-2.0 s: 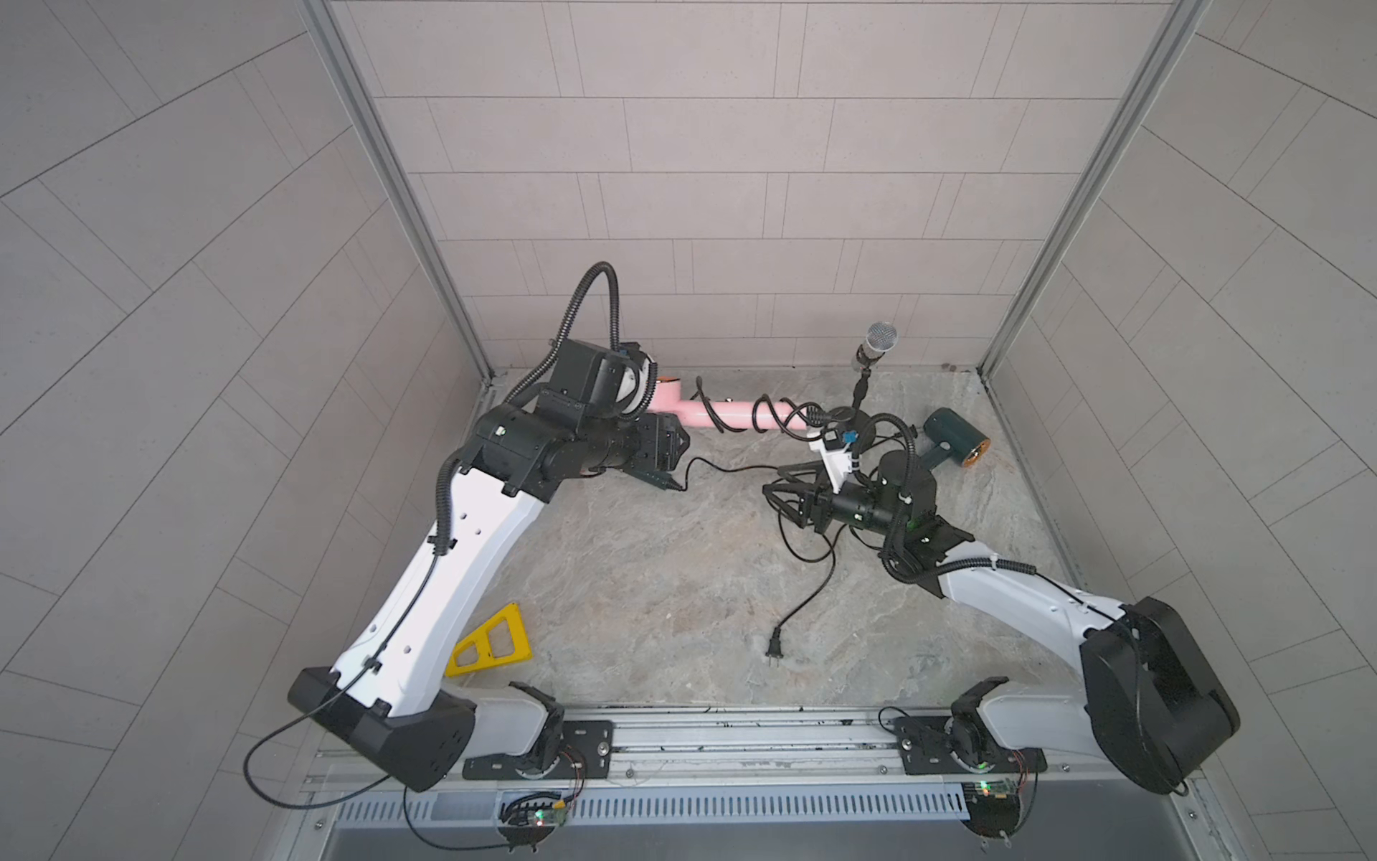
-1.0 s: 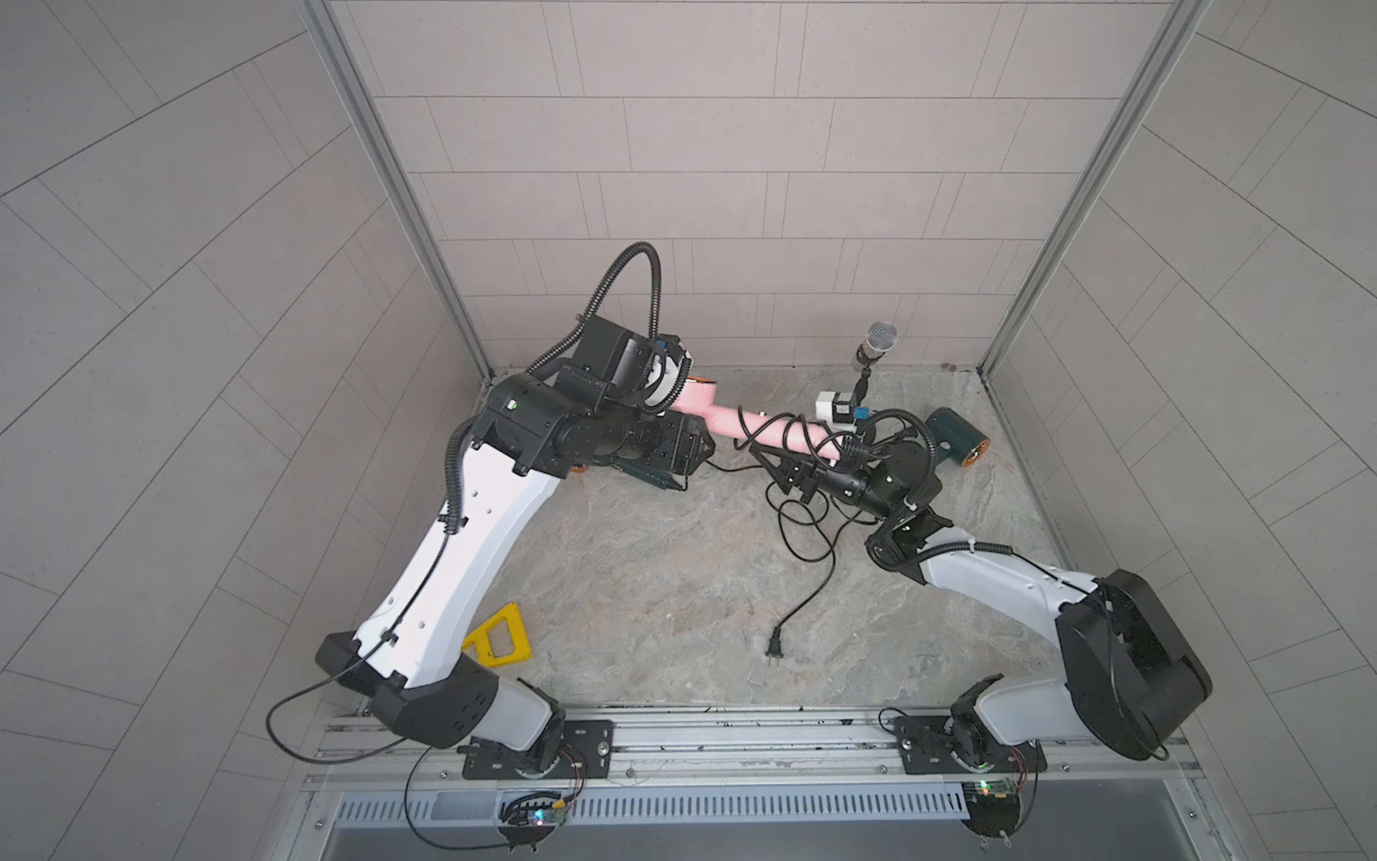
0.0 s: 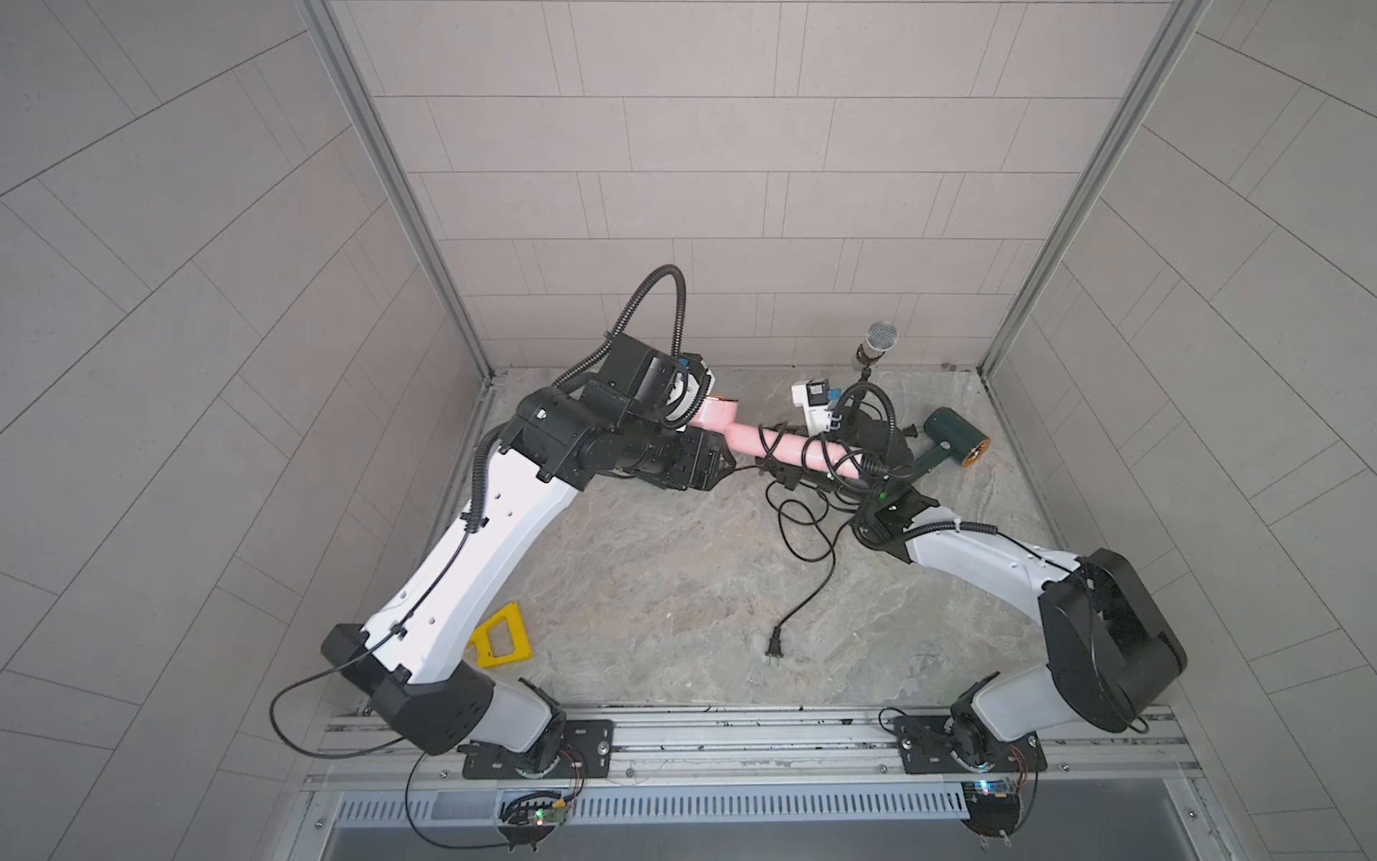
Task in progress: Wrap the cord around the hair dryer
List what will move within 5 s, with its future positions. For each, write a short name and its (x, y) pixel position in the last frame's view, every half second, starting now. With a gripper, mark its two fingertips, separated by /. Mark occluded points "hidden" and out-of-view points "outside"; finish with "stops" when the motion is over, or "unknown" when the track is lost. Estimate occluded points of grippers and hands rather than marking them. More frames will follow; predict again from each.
pink hair dryer: (757, 443) (723, 424) (698, 424) (698, 457) (704, 496) (701, 519) (718, 540) (740, 551) (762, 555) (761, 550) (758, 523)
left gripper: (734, 467)/(723, 452) (710, 458)/(691, 446) (681, 464)/(653, 453) (684, 479)/(649, 470) (688, 506)/(651, 494) (683, 524)/(647, 510) (702, 540)/(668, 522) (724, 550)/(692, 530) (743, 554)/(712, 533) (741, 559)/(715, 539) (739, 537)/(716, 519)
right gripper: (757, 463)/(768, 454) (740, 471)/(747, 482) (722, 488)/(729, 497) (734, 492)/(741, 499) (740, 519)/(746, 525) (740, 542)/(747, 549) (753, 547)/(761, 553) (761, 540)/(770, 547) (763, 530)/(772, 536) (776, 514)/(783, 525) (775, 487)/(781, 502)

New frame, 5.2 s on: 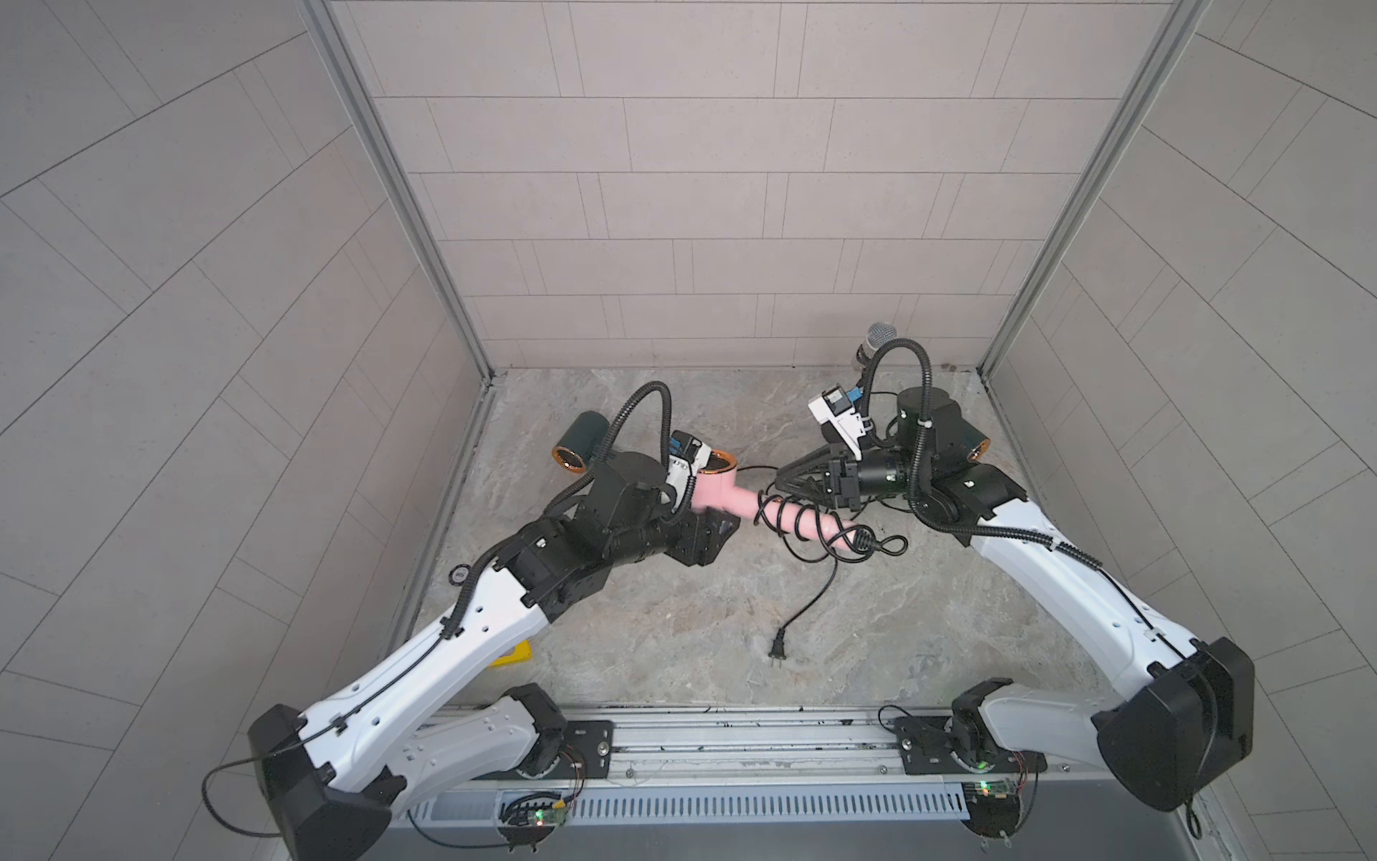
pink hair dryer: (757, 510) (759, 486) (760, 474) (766, 459) (771, 444) (768, 440) (772, 443) (772, 455) (763, 452) (756, 462) (732, 483)
left gripper: (738, 525)/(716, 508) (735, 500)/(716, 480) (736, 489)/(720, 469) (749, 480)/(733, 463) (763, 471)/(747, 459) (760, 468)/(747, 457) (765, 471)/(752, 460) (758, 484)/(748, 469) (746, 479)/(735, 463) (738, 488)/(727, 470) (707, 506)/(694, 486)
right gripper: (772, 476)/(779, 491) (779, 451)/(784, 467) (780, 442)/(785, 456) (784, 432)/(790, 457) (798, 434)/(808, 449) (805, 453)/(824, 428) (801, 460)/(819, 434) (795, 485)/(819, 455) (801, 495)/(825, 465) (829, 469)/(836, 499) (849, 441)/(845, 471)

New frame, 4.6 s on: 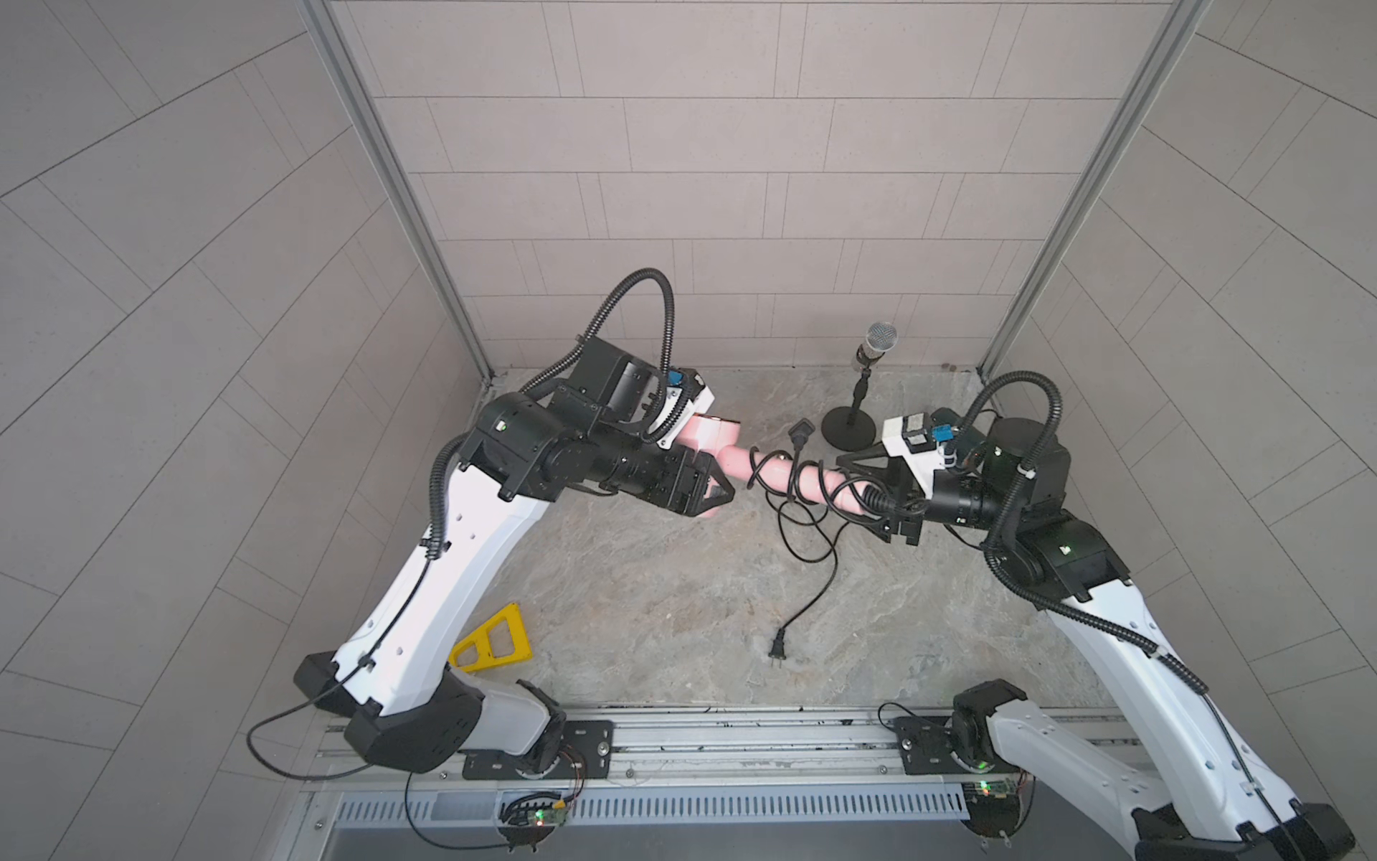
pink hair dryer: (755, 467) (723, 489) (721, 483) (723, 476) (729, 464) (729, 456) (725, 455) (718, 456) (689, 469) (675, 475) (681, 508)
left gripper: (736, 493)/(725, 474) (697, 510)/(682, 491) (698, 503)/(683, 485) (702, 497)/(687, 480) (710, 489)/(696, 472) (712, 483)/(699, 466) (708, 482)/(695, 464) (699, 481)/(685, 464) (662, 484)/(634, 472) (653, 487)/(623, 473) (657, 513)/(631, 494)
right gripper: (839, 458)/(839, 510) (852, 435)/(848, 456) (853, 463)/(866, 463) (833, 482)/(853, 471) (795, 489)/(809, 480) (781, 491)/(792, 482) (791, 488)/(802, 478) (803, 483)/(813, 473) (830, 486)/(836, 481) (800, 490)/(805, 484) (745, 440)/(751, 433)

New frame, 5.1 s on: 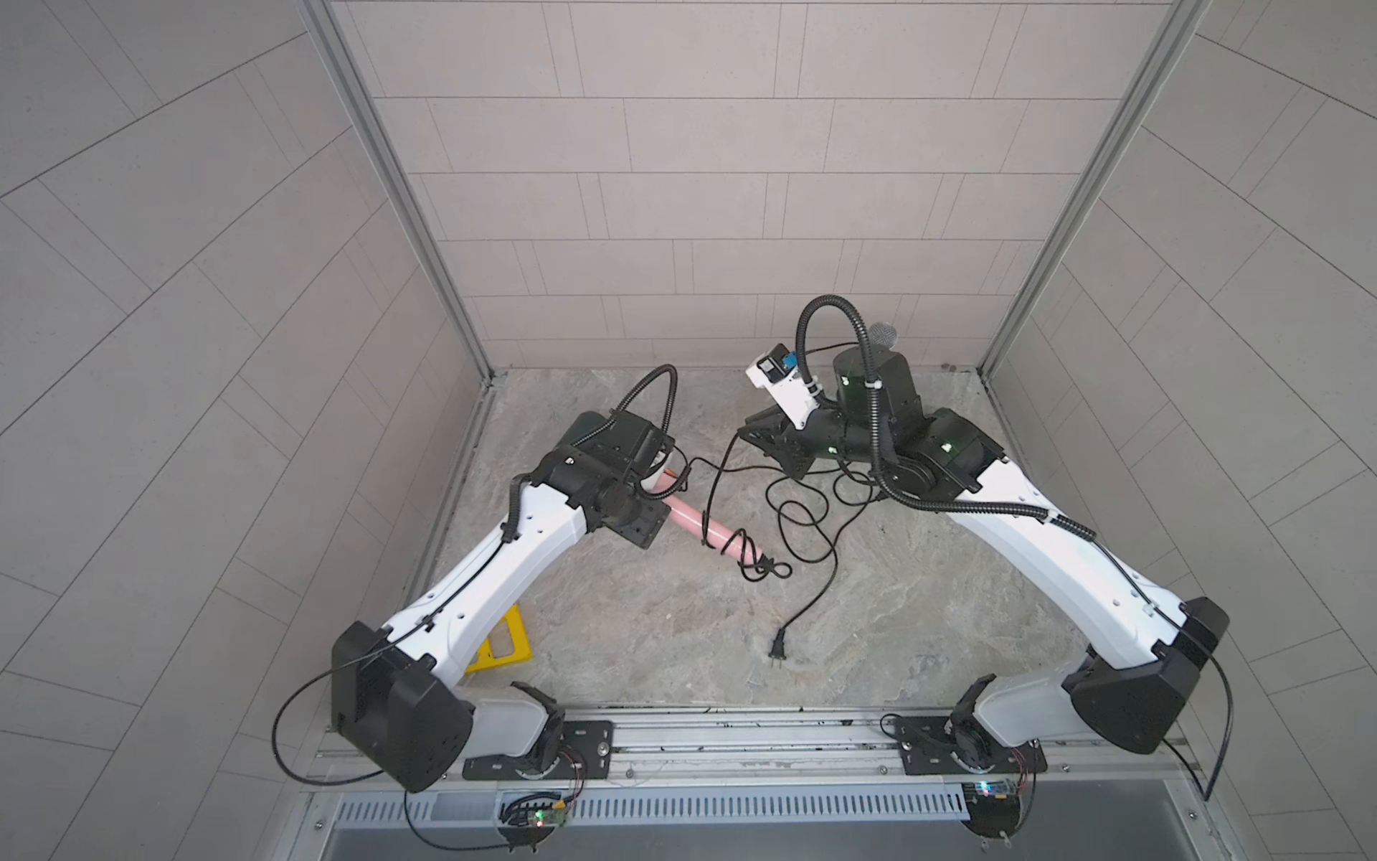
pink hair dryer: (682, 512) (708, 538) (710, 525) (715, 491) (691, 462) (671, 466) (700, 504) (734, 521) (742, 495) (731, 484) (696, 480)
left gripper: (658, 517)/(633, 497) (678, 536)/(654, 512) (683, 530)/(662, 509) (701, 508)/(679, 491) (682, 493)/(657, 482) (656, 495)/(624, 488) (679, 521)/(650, 506) (718, 535)/(697, 514) (745, 516)/(728, 502) (744, 506)/(729, 495) (706, 506)/(683, 495)
right gripper: (738, 433)/(744, 426) (747, 433)/(751, 426) (777, 471)/(781, 464) (774, 494)/(778, 488) (752, 510)/(757, 504) (722, 503)/(729, 496) (744, 504)/(751, 496) (779, 507)/(786, 498) (785, 494)/(793, 485) (775, 478)/(783, 471) (742, 478)/(751, 471)

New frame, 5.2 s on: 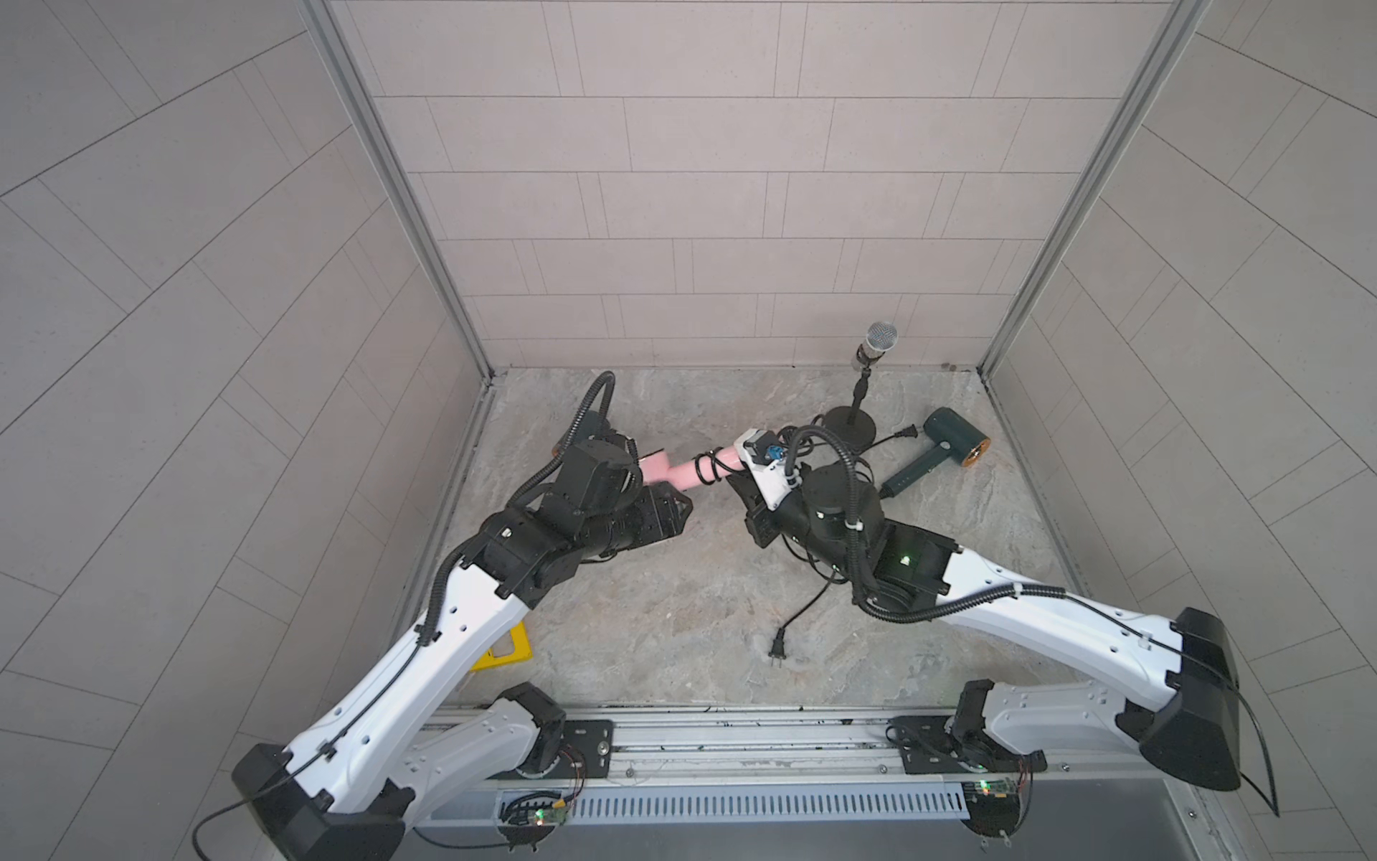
pink hair dryer: (682, 478) (661, 517) (672, 536) (682, 537) (678, 547) stops
left gripper: (691, 506)/(665, 495) (656, 540)/(620, 538) (666, 553)/(623, 551) (677, 550)/(632, 545) (668, 561)/(623, 548) (653, 528)/(609, 513) (629, 465)/(587, 451) (615, 439)/(572, 426) (608, 443)/(567, 428) stops
right gripper: (729, 478)/(738, 471) (699, 525)/(708, 519) (702, 543)/(711, 537) (712, 554)/(721, 547) (712, 565)/(723, 560) (722, 567)/(735, 575) (759, 548)/(770, 559) (783, 564)/(796, 577) (794, 568)/(809, 580) (811, 564)/(824, 579) (839, 536)/(850, 553)

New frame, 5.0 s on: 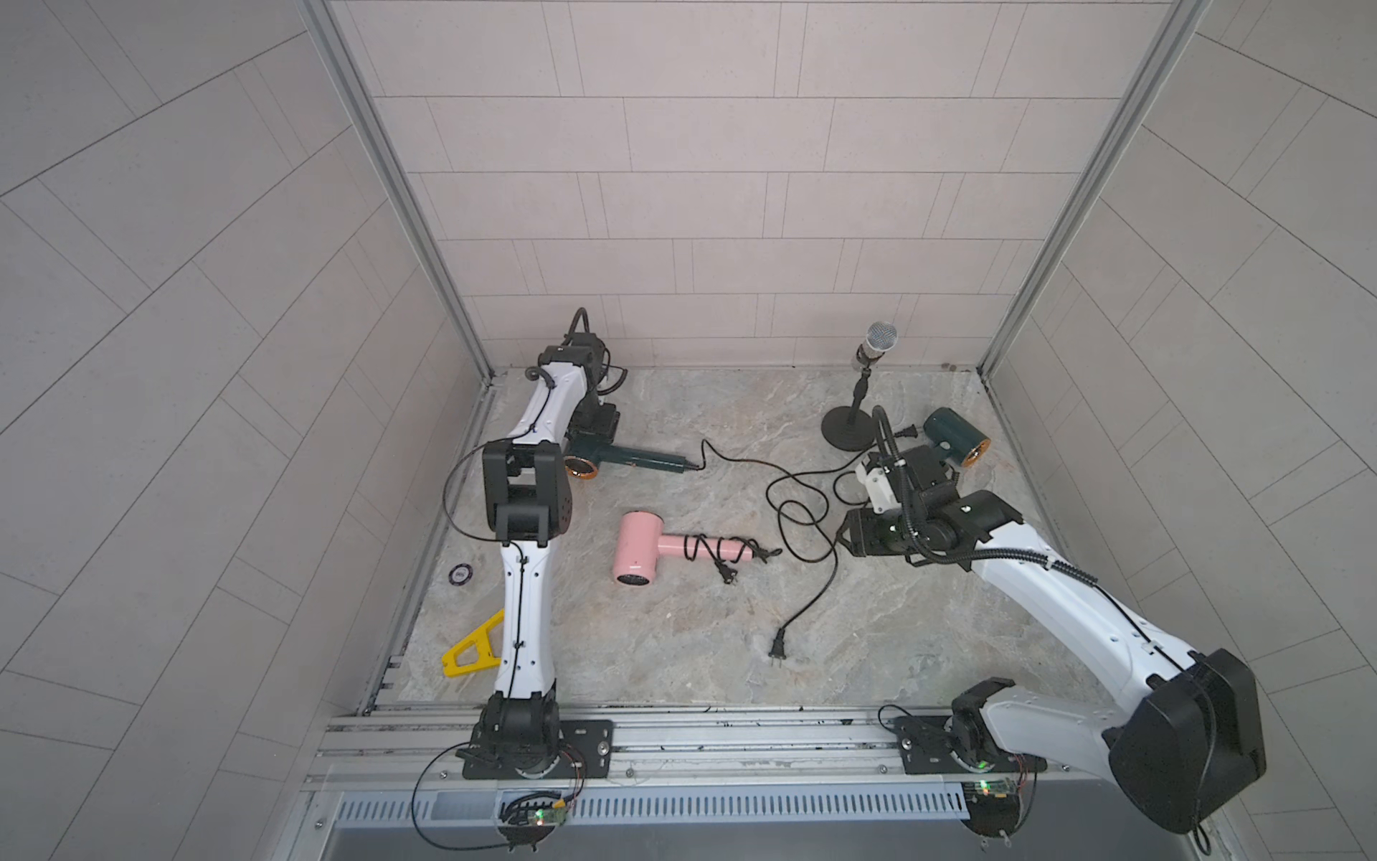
dark green hair dryer: (615, 452) (611, 409) (624, 400) (635, 392) (636, 392) (640, 406) (669, 446) (692, 494) (685, 473) (638, 437) (600, 426)
left gripper: (605, 441)/(568, 437) (589, 392)/(547, 390) (609, 383)/(566, 383) (620, 372)/(577, 377) (623, 374)/(578, 378) (627, 390)/(583, 393) (654, 433)/(613, 433) (681, 470)/(647, 464) (676, 453)/(654, 450) (620, 433)/(596, 444) (577, 430)/(553, 450)
right gripper: (839, 536)/(850, 553) (826, 504)/(839, 523) (794, 478)/(818, 506) (775, 502)/(798, 527) (762, 494)/(779, 511) (770, 489)/(778, 497) (788, 510)/(796, 517) (824, 430)/(832, 434) (824, 438)/(831, 444) (834, 482)/(841, 489) (822, 532)/(830, 538)

